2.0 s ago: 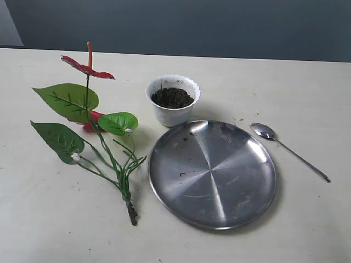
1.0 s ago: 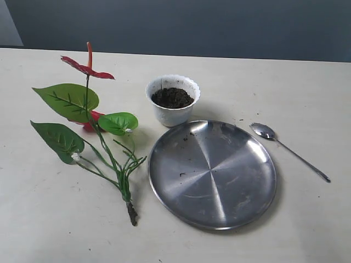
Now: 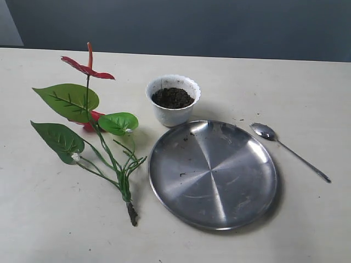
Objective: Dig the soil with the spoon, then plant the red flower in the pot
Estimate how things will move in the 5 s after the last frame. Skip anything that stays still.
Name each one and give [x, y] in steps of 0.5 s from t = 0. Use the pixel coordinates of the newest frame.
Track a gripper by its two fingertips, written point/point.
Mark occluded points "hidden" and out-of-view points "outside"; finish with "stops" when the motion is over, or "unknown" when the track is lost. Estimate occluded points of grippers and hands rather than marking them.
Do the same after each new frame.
long metal spoon: [288, 150] [288, 150] [289, 134] [290, 119] [292, 104] [196, 74] [197, 94] [212, 93] [207, 95] [211, 82] [241, 79]
robot's right gripper: outside [318, 142]/[319, 142] [297, 154]/[313, 149] [301, 161]/[303, 161] [298, 122]/[300, 121] [208, 83]/[208, 80] [216, 101]/[216, 98] [220, 98]/[220, 96] [222, 89]/[222, 86] [223, 94]/[223, 92] [277, 88]/[280, 87]

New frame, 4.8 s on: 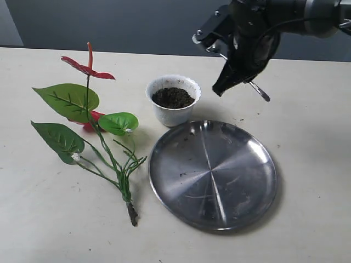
long metal spoon: [230, 64] [256, 101] [229, 153] [223, 160] [218, 167] [214, 171] stops
red flower with green leaves: [91, 130] [91, 130] [91, 130] [91, 130] [91, 130] [91, 130] [91, 130] [91, 131] [90, 134] [76, 32] [141, 5]
robot's right gripper: [241, 78]/[242, 76] [261, 115]/[263, 114] [237, 165]/[239, 164] [222, 157]/[224, 156] [217, 161]/[223, 157] [174, 175]/[192, 168] [91, 131]/[110, 117] [91, 140]/[108, 127] [94, 151]/[110, 140] [52, 39]/[54, 38] outside

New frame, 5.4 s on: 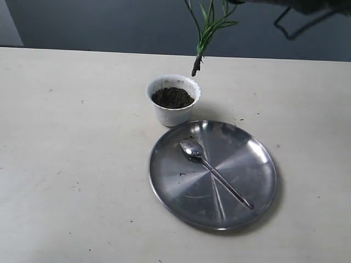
red flower with green leaves: [210, 3] [173, 15] [161, 39] [163, 36] [163, 37] [191, 40] [203, 42] [205, 42] stops
robot's right gripper: outside [180, 16]/[181, 15] [160, 54]/[162, 54] [164, 59]/[165, 58] [164, 62]/[165, 61] [172, 81]/[182, 78] [180, 80]/[190, 76] [181, 81]/[191, 76] [181, 81]/[191, 76] [180, 81]/[192, 76] [180, 81]/[196, 74]

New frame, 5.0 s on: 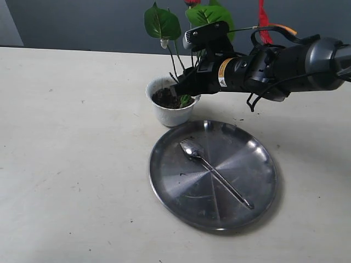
red flower with green leaves: [206, 43] [206, 38] [207, 39] [203, 40] [192, 42] [185, 43] stops
robot's right gripper: [180, 81]/[196, 74] [187, 79]/[207, 71] [199, 82]/[221, 75] [195, 101]/[215, 92] [222, 113]/[231, 108] [262, 129]/[274, 124] [320, 160]/[334, 157] [343, 156]/outside outside outside outside

